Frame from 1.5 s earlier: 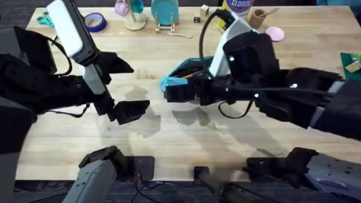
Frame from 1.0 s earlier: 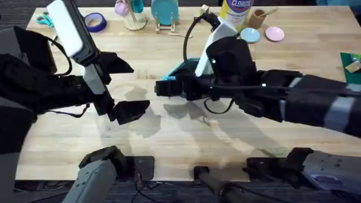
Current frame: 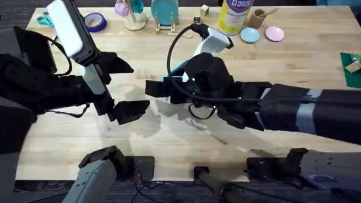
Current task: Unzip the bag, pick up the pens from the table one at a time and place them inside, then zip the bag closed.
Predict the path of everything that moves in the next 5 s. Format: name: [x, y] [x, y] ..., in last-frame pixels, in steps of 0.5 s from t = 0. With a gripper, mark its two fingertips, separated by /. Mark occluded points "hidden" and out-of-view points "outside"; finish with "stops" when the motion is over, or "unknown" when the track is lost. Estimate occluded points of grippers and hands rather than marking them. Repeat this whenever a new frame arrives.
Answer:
robot's left gripper: [134, 72]/[149, 99] [134, 72]/[149, 99] [134, 72]/[149, 99] [134, 72]/[149, 99] [134, 72]/[149, 99] [134, 72]/[149, 99] [134, 72]/[149, 99] [136, 72]/[150, 99] [145, 71]/[154, 95] [159, 72]/[165, 94] [169, 72]/[171, 91]
robot's right gripper: [151, 86]/[172, 86] [154, 81]/[173, 82] [165, 82]/[168, 83] [166, 82]/[166, 82] [167, 75]/[167, 75] stops

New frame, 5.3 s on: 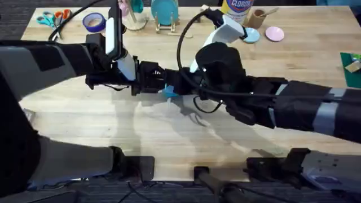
robot's left gripper: [170, 80]/[171, 81] [170, 80]/[170, 80] [171, 79]/[171, 79] [171, 80]/[171, 80] [172, 80]/[172, 80] [173, 80]/[173, 80] [172, 80]/[173, 80] [172, 80]/[172, 80] [172, 80]/[172, 80] [172, 64]/[175, 89] [171, 61]/[175, 88]
robot's right gripper: [167, 74]/[167, 74] [169, 73]/[169, 73] [184, 64]/[184, 64] [205, 52]/[205, 52] [226, 50]/[226, 50] [228, 64]/[228, 64] [229, 55]/[239, 59] [236, 38]/[262, 36] [236, 58]/[262, 47] [232, 69]/[255, 55] [232, 69]/[255, 55]

